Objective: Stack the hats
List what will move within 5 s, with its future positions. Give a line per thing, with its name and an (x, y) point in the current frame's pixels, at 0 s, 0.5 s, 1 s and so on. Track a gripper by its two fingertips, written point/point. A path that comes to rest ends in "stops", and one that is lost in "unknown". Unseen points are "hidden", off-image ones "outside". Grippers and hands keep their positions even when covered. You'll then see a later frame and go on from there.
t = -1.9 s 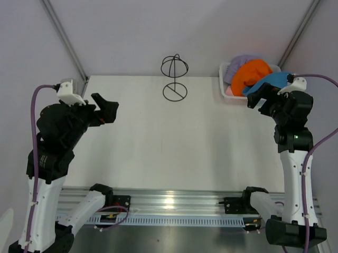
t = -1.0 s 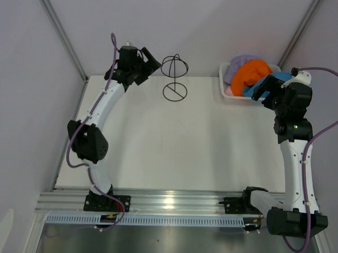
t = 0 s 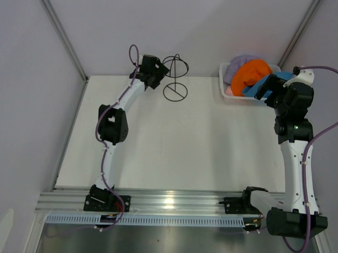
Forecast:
black wire hat stand: (175, 78) (172, 82) (168, 96) (165, 112) (164, 123) stops
blue bucket hat: (268, 85) (268, 85) (268, 85) (268, 85) (268, 85) (268, 85) (269, 83) (262, 71) (223, 55) (203, 81) (196, 95)
robot's left gripper: (160, 83)/(169, 72) (158, 89)/(166, 80) (156, 96)/(164, 90) (153, 121)/(162, 114) (148, 134)/(162, 126) (127, 124)/(146, 121) (126, 118)/(147, 118) (131, 115)/(150, 118) (157, 86)/(171, 105) (188, 90)/(203, 106) (198, 90)/(201, 92)
robot's right gripper: (261, 87)/(281, 95) (261, 87)/(282, 95) (262, 89)/(282, 98) (264, 98)/(283, 108) (269, 96)/(284, 108) (254, 81)/(269, 90) (258, 88)/(258, 88) (259, 64)/(259, 64) (218, 67)/(218, 67) (201, 78)/(201, 78) (200, 82)/(200, 82)

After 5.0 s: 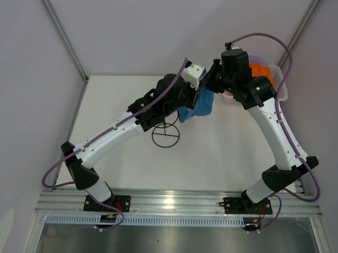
blue bucket hat: (196, 96) (195, 97) (173, 95) (165, 103) (160, 120) (160, 123) stops
orange bucket hat: (252, 81) (251, 81) (251, 81) (253, 81) (253, 81) (253, 81) (253, 81) (250, 81) (250, 81) (235, 75) (190, 54)
robot's left gripper: (198, 91)/(200, 92) (190, 88)/(190, 88) (157, 86)/(157, 86) (147, 108)/(147, 108) (141, 119)/(141, 119) (142, 130)/(142, 130) (141, 136)/(146, 134) (119, 102)/(137, 100) (112, 101)/(132, 101) (109, 101)/(130, 100) (105, 107)/(124, 104)
robot's right gripper: (201, 82)/(201, 82) (201, 72)/(218, 80) (222, 76)/(238, 86) (203, 87)/(219, 94) (195, 93)/(211, 98) (190, 100)/(206, 105) (198, 97)/(215, 102) (256, 71)/(272, 81) (254, 74)/(264, 80) (259, 71)/(259, 71) (206, 40)/(206, 40)

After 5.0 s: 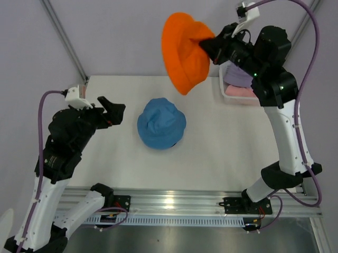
orange bucket hat: (186, 52) (156, 102) (162, 109) (162, 116) stops
robot's left gripper: (104, 108)/(123, 104) (89, 119)/(108, 116) (102, 122)/(121, 118) (111, 123)/(129, 121) (122, 118)/(135, 112) (132, 116)/(140, 110) (132, 117)/(139, 111) (137, 116)/(141, 111) (138, 118)/(142, 114) (136, 122)/(141, 118) (142, 119)/(142, 118)
robot's right gripper: (201, 42)/(201, 42) (157, 89)/(157, 89) (160, 94)/(160, 94) (158, 103)/(159, 102) (147, 112)/(161, 97) (199, 88)/(215, 89) (185, 95)/(194, 100) (179, 98)/(184, 101) (177, 103)/(179, 104) (178, 105)/(178, 105) (178, 106)/(178, 106)

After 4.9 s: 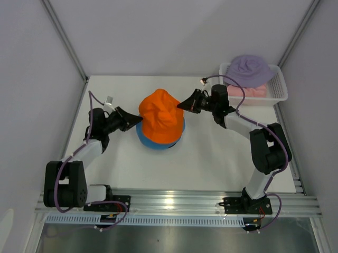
blue bucket hat: (161, 124) (160, 126) (160, 129) (160, 129) (161, 129) stops
orange bucket hat: (161, 117) (161, 119) (161, 123) (161, 125) (162, 125) (162, 124) (162, 126) (162, 128) stops
robot's left gripper: (141, 119)/(142, 118) (139, 121)/(139, 121) (134, 130)/(134, 130) (132, 138)/(134, 137) (134, 128)/(138, 125) (139, 133)/(141, 130) (141, 133)/(141, 133) (142, 138)/(142, 138) (128, 130)/(140, 124) (103, 120)/(121, 114) (102, 114)/(120, 108)
robot's right gripper: (178, 106)/(178, 106) (179, 112)/(179, 112) (181, 115)/(181, 115) (182, 122)/(182, 122) (182, 120)/(183, 120) (182, 120)/(182, 120) (182, 120)/(182, 120) (182, 122)/(182, 122) (184, 114)/(198, 117) (243, 80)/(258, 89) (259, 76)/(269, 86)

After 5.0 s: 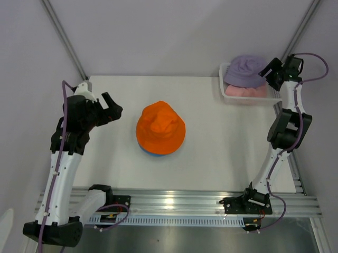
purple bucket hat: (248, 72) (248, 72) (248, 72) (248, 64) (209, 33) (149, 82) (152, 107) (158, 119) (161, 123) stops
robot's left gripper: (102, 114)/(121, 108) (104, 106)/(122, 101) (104, 106)/(122, 100) (106, 101)/(123, 95) (113, 97)/(129, 92) (110, 108)/(126, 104) (107, 115)/(123, 110) (109, 118)/(125, 113) (113, 120)/(128, 114) (124, 124)/(134, 116) (125, 123)/(135, 115)
robot's right gripper: (259, 74)/(269, 83) (241, 71)/(250, 77) (251, 73)/(252, 73) (250, 60)/(250, 60) (218, 24)/(218, 24) (154, 69)/(154, 69) (157, 106)/(157, 106) (169, 114)/(169, 114) (173, 124)/(183, 122) (188, 108)/(197, 111) (183, 116)/(188, 119)

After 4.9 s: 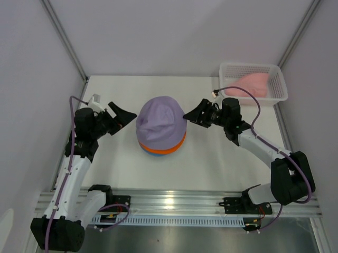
robot's left gripper: (125, 123)/(135, 115) (126, 123)/(136, 115) (130, 127)/(137, 120) (134, 125)/(139, 120) (133, 127)/(137, 122) (134, 126)/(137, 122) (136, 129)/(139, 125) (139, 127)/(141, 124) (140, 129)/(142, 124) (142, 129)/(143, 126) (144, 129)/(144, 129)
robot's right gripper: (184, 116)/(190, 120) (181, 119)/(182, 119) (185, 125)/(185, 125) (184, 127)/(184, 127) (184, 128)/(184, 128) (184, 128)/(184, 128) stops

